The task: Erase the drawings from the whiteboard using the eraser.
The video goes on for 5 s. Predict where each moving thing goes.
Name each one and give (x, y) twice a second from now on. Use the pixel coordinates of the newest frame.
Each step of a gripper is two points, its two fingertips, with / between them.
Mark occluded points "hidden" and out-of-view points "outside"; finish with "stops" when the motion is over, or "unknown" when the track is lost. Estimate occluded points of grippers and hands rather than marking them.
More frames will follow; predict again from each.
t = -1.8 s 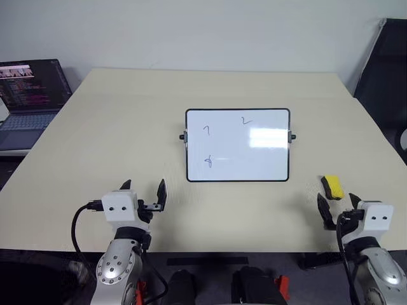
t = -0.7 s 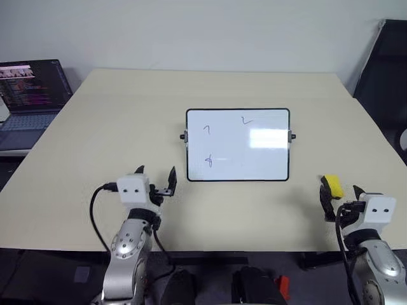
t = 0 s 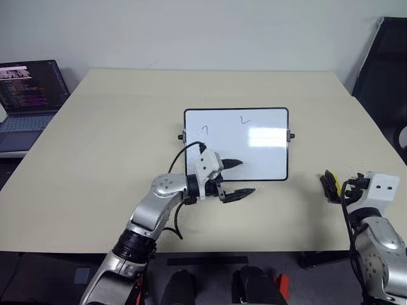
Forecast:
yellow and black eraser: (331, 187) (331, 187) (331, 187) (331, 187) (330, 186) (327, 184) (325, 182) (325, 182) (325, 182) (313, 166) (292, 139)
left gripper: (243, 163)/(256, 189) (256, 172)/(264, 202) (256, 173)/(263, 203) (255, 173)/(262, 203) (254, 173)/(262, 203) (254, 172)/(261, 202) (253, 171)/(261, 201) (253, 171)/(260, 200) (252, 171)/(260, 200) (245, 159)/(254, 187) (232, 141)/(246, 166)
right gripper: (326, 170)/(359, 173) (321, 176)/(351, 177) (316, 178)/(345, 177) (314, 179)/(343, 178) (314, 178)/(343, 176) (315, 176)/(344, 174) (315, 173)/(345, 172) (313, 175)/(342, 172) (314, 176)/(336, 174) (303, 159)/(321, 159) (282, 132)/(300, 133)

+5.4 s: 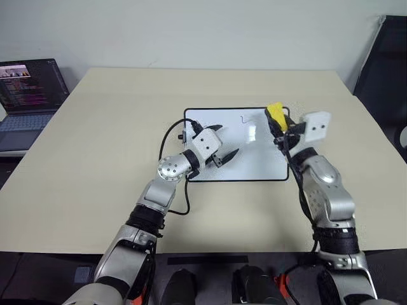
yellow and black eraser: (276, 117) (255, 117) (249, 120) (249, 125) (249, 130) (241, 127) (216, 127) (203, 137) (206, 129) (210, 129) (215, 134)
left gripper: (223, 126)/(239, 149) (220, 129)/(237, 152) (216, 128)/(233, 149) (216, 128)/(233, 150) (216, 128)/(233, 150) (197, 139)/(217, 159) (180, 145)/(205, 162) (175, 146)/(201, 162) (175, 147)/(200, 163) (174, 154)/(200, 169) (174, 162)/(200, 177)
right gripper: (266, 111)/(284, 112) (245, 113)/(262, 114) (240, 121)/(255, 118) (241, 126)/(256, 123) (241, 131)/(256, 128) (232, 128)/(248, 124) (208, 129)/(223, 124) (196, 140)/(210, 134) (199, 132)/(213, 125) (203, 132)/(217, 125) (207, 136)/(222, 129)

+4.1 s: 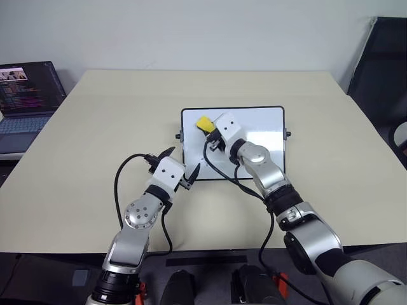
yellow and black eraser: (207, 126) (211, 130) (216, 134) (217, 140) (209, 168) (202, 158) (214, 146) (239, 150) (309, 167) (339, 179) (335, 180)
left gripper: (175, 147)/(200, 163) (174, 155)/(200, 170) (174, 164)/(199, 178) (173, 170)/(199, 184) (171, 170)/(197, 184) (170, 171)/(196, 184) (171, 170)/(197, 183) (182, 154)/(208, 169) (229, 155)/(245, 180) (253, 164)/(262, 194) (254, 172)/(261, 201)
right gripper: (200, 130)/(214, 122) (204, 133)/(218, 126) (208, 136)/(223, 130) (209, 142)/(223, 135) (202, 172)/(214, 161) (197, 163)/(207, 152) (209, 150)/(220, 140) (232, 153)/(244, 145) (300, 167)/(316, 162) (329, 178)/(347, 174) (325, 180)/(342, 176)

